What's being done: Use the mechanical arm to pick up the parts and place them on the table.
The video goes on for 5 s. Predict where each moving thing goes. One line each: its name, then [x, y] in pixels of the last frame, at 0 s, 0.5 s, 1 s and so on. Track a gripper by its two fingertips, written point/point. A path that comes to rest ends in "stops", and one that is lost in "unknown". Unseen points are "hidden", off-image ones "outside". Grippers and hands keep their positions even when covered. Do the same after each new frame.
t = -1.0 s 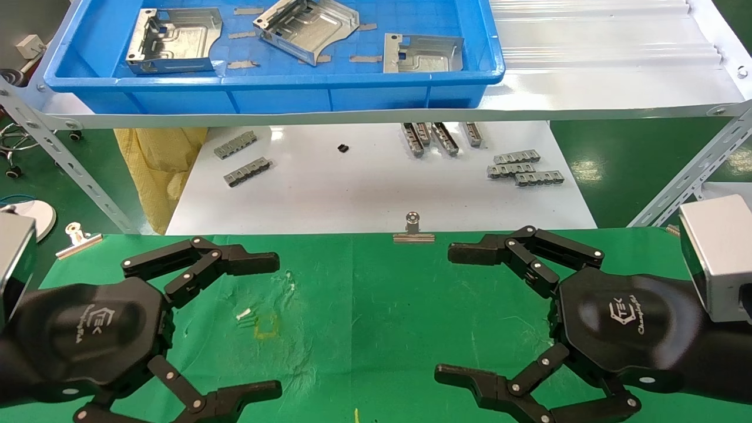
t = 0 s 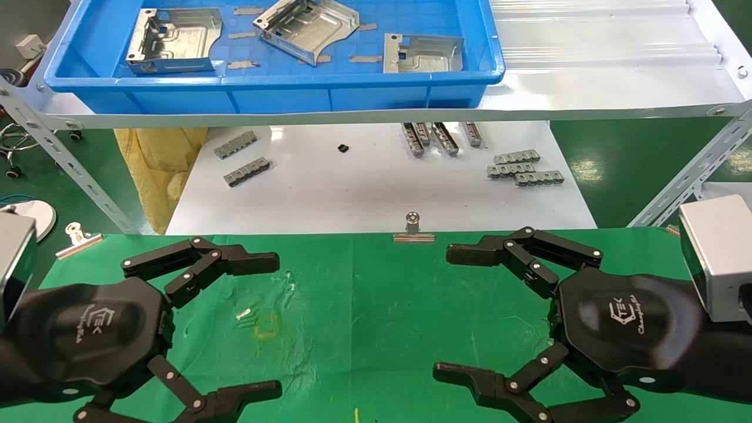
silver sheet-metal bracket: [307, 27] [307, 27] [307, 27] [307, 27] [307, 27] [307, 27] [307, 27] [308, 27] [311, 27] [311, 5] [325, 114]
robot's left gripper: [275, 372]/[273, 270] [275, 372]/[273, 270] [275, 372]/[273, 270] [274, 364]/[272, 262] [284, 132]/[258, 68] outside [298, 10]/outside [298, 8]/outside [295, 5]/outside outside [316, 54]/[311, 45]
robot's right gripper: [442, 374]/[447, 253] [432, 358]/[438, 263] [423, 328]/[426, 284] [421, 310]/[422, 300] [421, 308]/[422, 302] [421, 308]/[422, 302] [421, 311]/[422, 299] [424, 333]/[428, 280] [433, 360]/[439, 261] [442, 374]/[447, 253] [443, 376]/[448, 252]

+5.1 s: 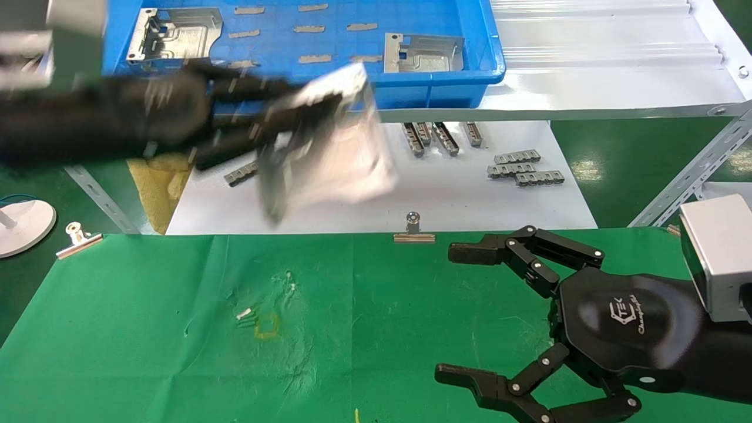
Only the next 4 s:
silver sheet-metal bracket: [328, 142] [284, 266] [266, 321] [269, 311] stops
robot's left gripper: [306, 101]/[303, 91] [276, 254]/[276, 245] [271, 281]/[271, 273] [283, 274]/[282, 257] [286, 274]/[281, 237] [284, 273]/[274, 222] [281, 269]/[268, 211] [278, 281]/[265, 215] [276, 331]/[269, 245]

